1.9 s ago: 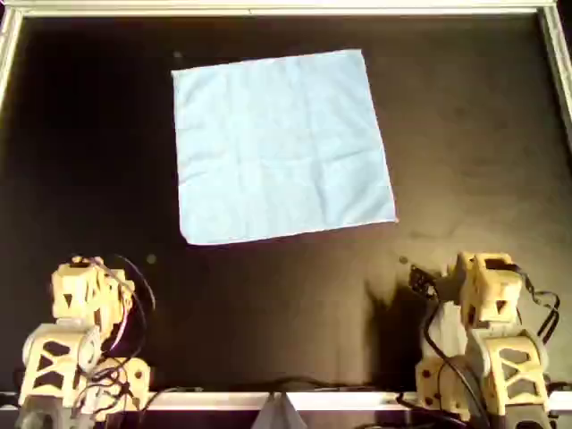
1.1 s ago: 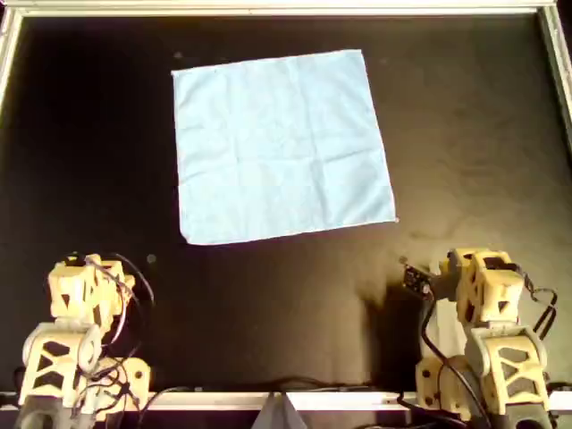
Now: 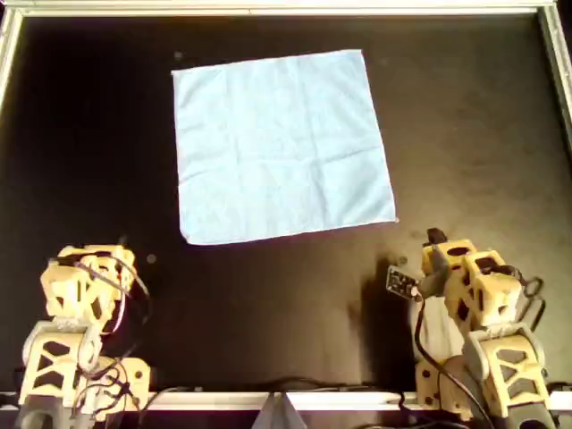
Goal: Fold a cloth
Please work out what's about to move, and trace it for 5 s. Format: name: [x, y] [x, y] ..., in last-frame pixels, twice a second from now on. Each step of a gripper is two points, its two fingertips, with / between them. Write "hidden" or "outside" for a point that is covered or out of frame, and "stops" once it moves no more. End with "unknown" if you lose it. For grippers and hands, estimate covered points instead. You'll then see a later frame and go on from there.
light blue cloth: [278, 147] [278, 147] [278, 147] [278, 147] [278, 147] [278, 147] [278, 147] [278, 147] [276, 150] [277, 166] [274, 168]
left gripper: [125, 238]/[120, 239] [158, 251]/[153, 242] [177, 255]/[176, 236] [188, 252]/[191, 227] [190, 244]/[195, 217] [193, 235]/[198, 206] [193, 233]/[198, 209] [196, 227]/[196, 223] [193, 228]/[193, 223] [189, 240]/[189, 236] [179, 240]/[178, 235]
right gripper: [428, 231]/[434, 229] [405, 256]/[413, 240] [393, 257]/[397, 238] [385, 250]/[386, 229] [380, 239]/[381, 215] [375, 227]/[376, 201] [374, 224]/[376, 201] [374, 213]/[375, 207] [372, 214]/[373, 209] [365, 240]/[366, 235] [362, 242]/[364, 236]

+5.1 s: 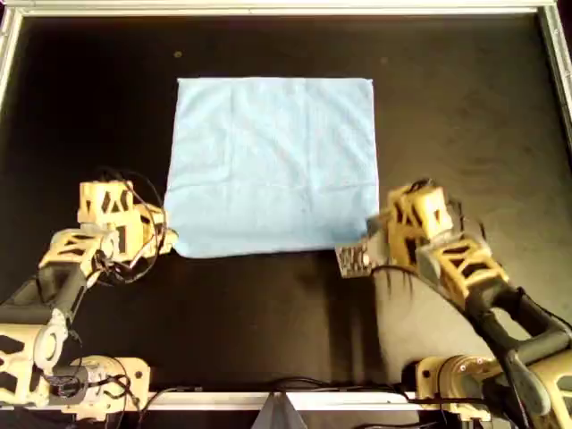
light blue cloth: [273, 168] [272, 152] [272, 137] [274, 130] [274, 124] [275, 122] stops
left gripper: [177, 239]/[176, 234] [177, 201]/[177, 196] [177, 163]/[177, 158] [183, 137]/[182, 132] [189, 111]/[188, 107] [190, 103]/[189, 99] [191, 100]/[191, 96] [195, 105]/[194, 95] [181, 105]/[180, 84] [146, 133]/[141, 111] [112, 211]/[101, 202]
right gripper: [362, 240]/[364, 235] [358, 193]/[360, 188] [354, 146]/[356, 140] [356, 125]/[358, 119] [351, 112]/[354, 105] [355, 107]/[358, 102] [357, 103]/[359, 98] [360, 102]/[362, 92] [384, 87]/[388, 68] [436, 97]/[445, 78] [480, 184]/[493, 171]

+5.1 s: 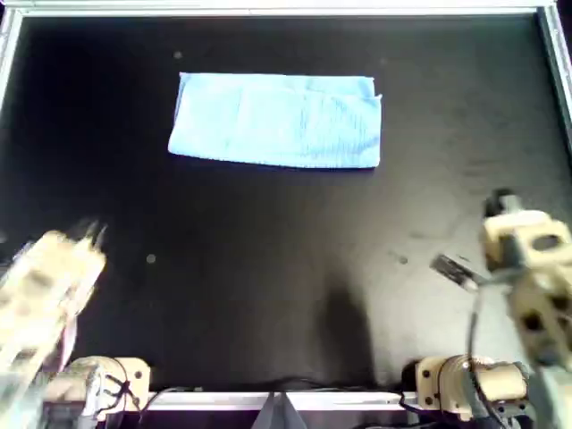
left gripper: [105, 226]/[93, 220] [126, 214]/[120, 209] [139, 226]/[134, 225] [146, 225]/[142, 223] [159, 216]/[155, 211] [167, 185]/[161, 172] [179, 164]/[172, 145] [184, 156]/[177, 134] [186, 152]/[179, 130] stops
right gripper: [489, 201]/[502, 189] [454, 204]/[463, 196] [441, 212]/[449, 204] [425, 212]/[432, 202] [398, 210]/[403, 195] [375, 194]/[380, 177] [367, 179]/[372, 161] [363, 169]/[368, 151] [361, 166]/[365, 148] [360, 167]/[363, 149] [360, 166]/[363, 152]

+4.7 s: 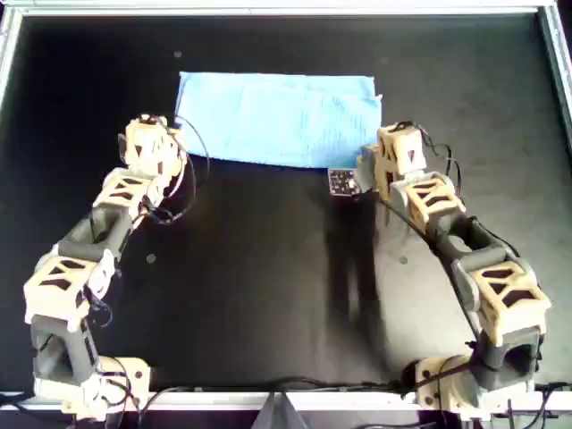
light blue cloth: [276, 120] [277, 120] [275, 121] [272, 135] [270, 167] [270, 190] [273, 196] [275, 199] stops
left gripper: [186, 151]/[181, 128] [183, 147]/[180, 135] [180, 148]/[178, 144] [175, 167]/[173, 163] [172, 204]/[169, 200] [173, 237]/[170, 233] [174, 242]/[171, 235] [170, 242]/[166, 222] [159, 231]/[152, 213] [146, 216]/[138, 206] [147, 217]/[139, 206]
right gripper: [359, 167]/[363, 149] [361, 165]/[363, 154] [361, 158]/[363, 154] [363, 160]/[366, 155] [367, 194]/[370, 189] [367, 225]/[369, 219] [370, 238]/[373, 231] [374, 240]/[378, 227] [382, 243]/[388, 228] [390, 251]/[398, 233] [384, 262]/[391, 240]

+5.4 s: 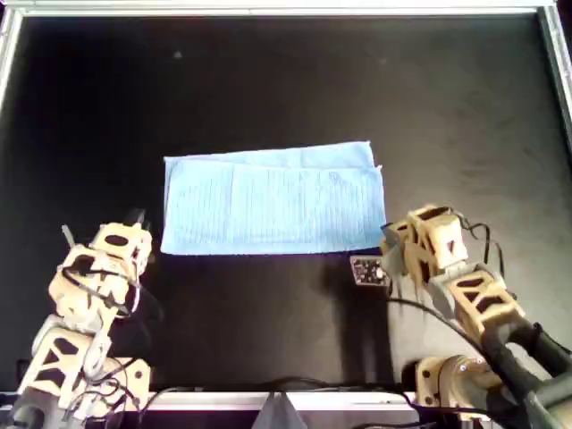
light blue cloth: [275, 200] [275, 200] [275, 201] [275, 200] [267, 198] [248, 197] [228, 199] [220, 200] stops
left gripper: [150, 220]/[143, 209] [151, 222]/[144, 212] [151, 222]/[144, 212] [151, 222]/[144, 212] [150, 220]/[142, 210] [144, 217]/[136, 207] [132, 213]/[121, 204] stops
right gripper: [377, 249]/[383, 227] [374, 249]/[379, 231] [369, 240]/[373, 227] [369, 235]/[372, 230] [342, 217]/[344, 211] [275, 192]/[277, 187] [210, 195]/[213, 189] [176, 207]/[178, 201] [174, 229]/[176, 221] [177, 232]/[176, 217] [202, 230]/[200, 210]

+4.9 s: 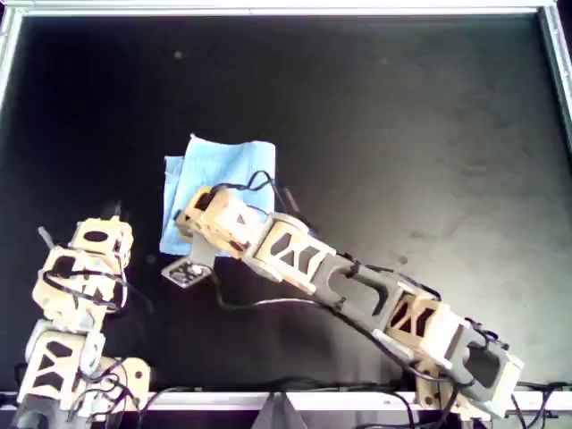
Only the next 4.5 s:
left gripper: [129, 213]/[119, 203] [129, 213]/[119, 203] [129, 213]/[119, 203] [129, 213]/[119, 203] [127, 213]/[118, 204] [126, 222]/[119, 218] [128, 245]/[123, 246] [128, 274]/[123, 273] [129, 286]/[123, 284] [129, 286]/[123, 284]
right gripper: [179, 235]/[176, 214] [293, 211]/[296, 194] [408, 188]/[416, 173] [470, 189]/[481, 176] [470, 206]/[480, 196] [482, 203]/[490, 197] [467, 226]/[475, 220] [446, 257]/[454, 247] [438, 271]/[446, 259] [438, 271]/[446, 260]

